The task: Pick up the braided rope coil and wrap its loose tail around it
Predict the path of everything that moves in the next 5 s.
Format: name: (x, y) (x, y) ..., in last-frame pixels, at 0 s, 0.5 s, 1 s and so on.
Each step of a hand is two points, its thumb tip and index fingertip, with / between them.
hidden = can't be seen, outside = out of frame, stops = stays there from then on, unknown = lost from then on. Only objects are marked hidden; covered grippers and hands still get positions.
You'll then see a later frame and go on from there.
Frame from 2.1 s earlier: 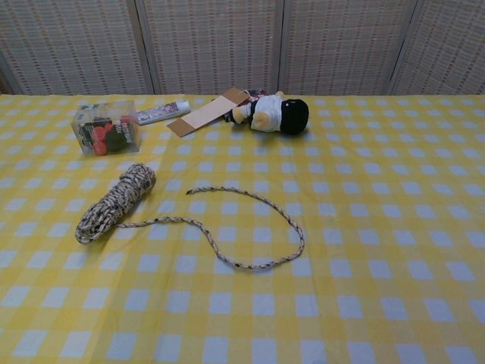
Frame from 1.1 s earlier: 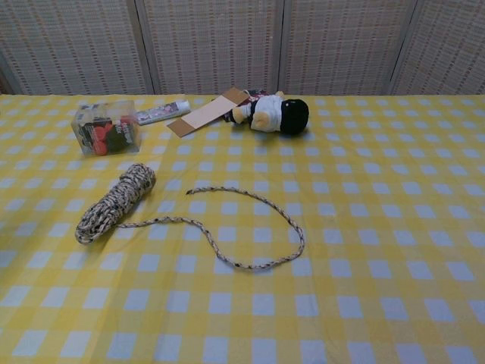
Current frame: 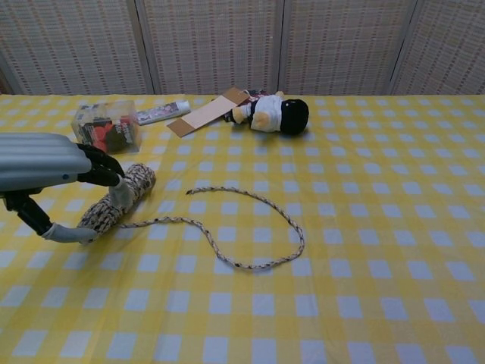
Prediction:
braided rope coil: (118, 202) (116, 201) (108, 184) (108, 184) (108, 184) (108, 184) (108, 184) (108, 183) (108, 180) (108, 177) (105, 166)
left robot hand: (96, 235)/(125, 211) (93, 243)/(117, 221) (70, 218)/(86, 199) (79, 171)/(76, 155) (94, 176)/(83, 162) (106, 185)/(94, 170) (94, 199)/(96, 173) (105, 195)/(96, 177) (107, 193)/(94, 175) (110, 190)/(91, 173) (102, 179)/(89, 158)

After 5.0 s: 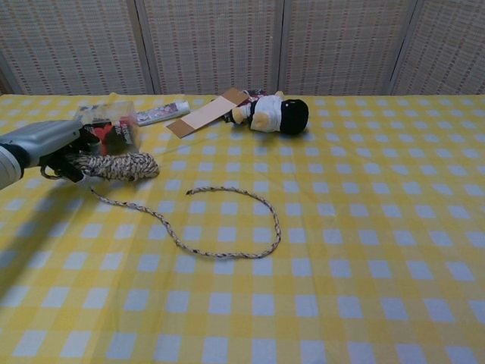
braided rope coil: (105, 166) (105, 123) (107, 72) (109, 48) (109, 56) (105, 63) (104, 68) (103, 70) (101, 74) (98, 74) (95, 72)
left robot hand: (102, 179)/(89, 158) (108, 137)/(99, 115) (114, 92)/(99, 63) (118, 69)/(100, 37) (117, 76)/(99, 45) (113, 82)/(95, 52) (112, 88)/(93, 59) (111, 90)/(92, 61) (109, 92)/(90, 64) (106, 92)/(87, 65) (103, 91)/(83, 63)
right robot hand: outside outside outside (367, 172)/(337, 167) (312, 198)/(292, 190) (286, 217)/(274, 203) (288, 227)/(268, 212) (287, 231)/(272, 218) (282, 231)/(273, 220) (274, 224)/(271, 221) (277, 222)/(274, 219)

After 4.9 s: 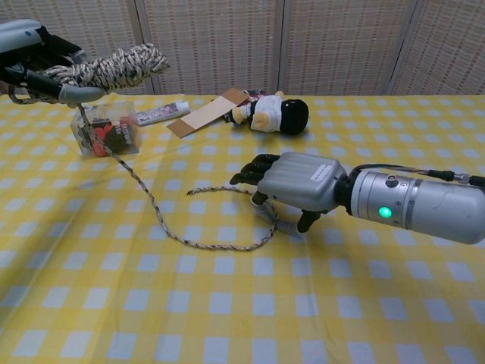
braided rope coil: (96, 74) (88, 64) (85, 58) (157, 78) (224, 79) (220, 4) (208, 0) (239, 45) (147, 8) (148, 41) (183, 72)
left robot hand: (104, 93)/(85, 65) (99, 83)/(77, 56) (93, 77)/(74, 49) (162, 94)/(145, 67) (230, 97)/(213, 66) (234, 9)/(216, 0) outside outside (125, 1)/(110, 0) (153, 59)/(135, 33) (184, 91)/(170, 57)
right robot hand: (277, 224)/(274, 221) (277, 212)/(275, 209) (283, 162)/(281, 158) (244, 1)/(239, 0) outside outside (286, 40)/(286, 36) (289, 98)/(288, 93) (249, 110)/(248, 107) (196, 60)/(194, 54) (186, 23)/(184, 18)

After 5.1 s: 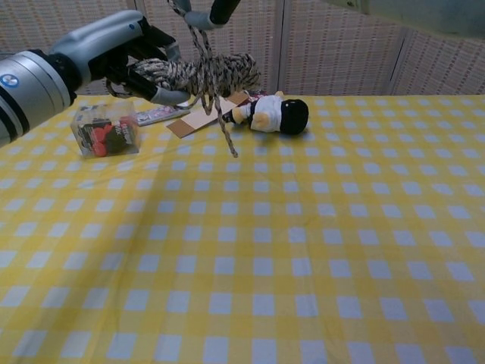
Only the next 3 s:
braided rope coil: (191, 77) (200, 52) (197, 15) (200, 11) (216, 51) (194, 107) (192, 67)
left robot hand: (190, 96)/(177, 61) (197, 76)/(182, 36) (190, 33)/(173, 6) (179, 3)/(163, 0) outside outside outside
right robot hand: (186, 17)/(184, 12) outside outside (244, 64)/(242, 59) (244, 84)/(240, 72) (260, 86)/(236, 42) (302, 72)/(279, 0)

